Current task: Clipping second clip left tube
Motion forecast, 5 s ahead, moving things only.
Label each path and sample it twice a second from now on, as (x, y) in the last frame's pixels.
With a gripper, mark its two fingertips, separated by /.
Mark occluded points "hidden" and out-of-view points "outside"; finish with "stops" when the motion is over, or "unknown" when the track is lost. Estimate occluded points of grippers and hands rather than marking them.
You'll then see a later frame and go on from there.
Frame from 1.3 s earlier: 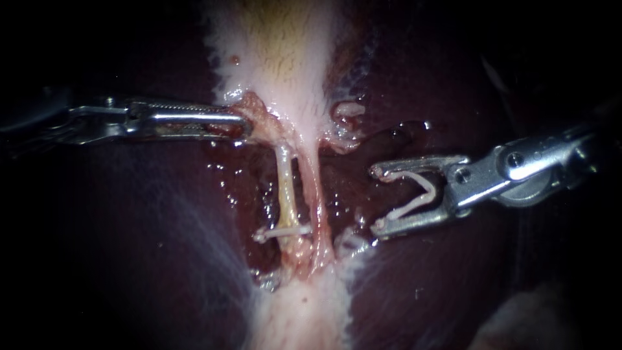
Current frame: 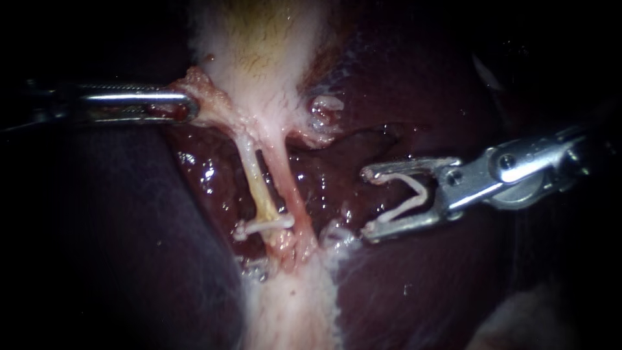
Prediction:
white surgical clip: (398, 202) (339, 214) (302, 216) (301, 207) (285, 218) (269, 228) (253, 242) (242, 266) (239, 269) (242, 261) (245, 257)
white surgical clip: (263, 227) (264, 227) (264, 227) (262, 227) (259, 231) (255, 234) (251, 239) (242, 254) (240, 259) (244, 261) (246, 262)
yellowish tube: (259, 192) (259, 192) (259, 192) (259, 192) (256, 194) (254, 195) (249, 198) (241, 211) (242, 214) (248, 212) (252, 211)
right gripper: (363, 172)/(364, 236) (305, 190)/(303, 247) (271, 193)/(268, 249) (274, 183)/(266, 237) (259, 193)/(251, 248) (244, 204)/(236, 258) (225, 219)/(220, 273) (206, 243)/(209, 299) (204, 250)/(208, 297) (210, 255)/(212, 282) (214, 260)/(216, 273)

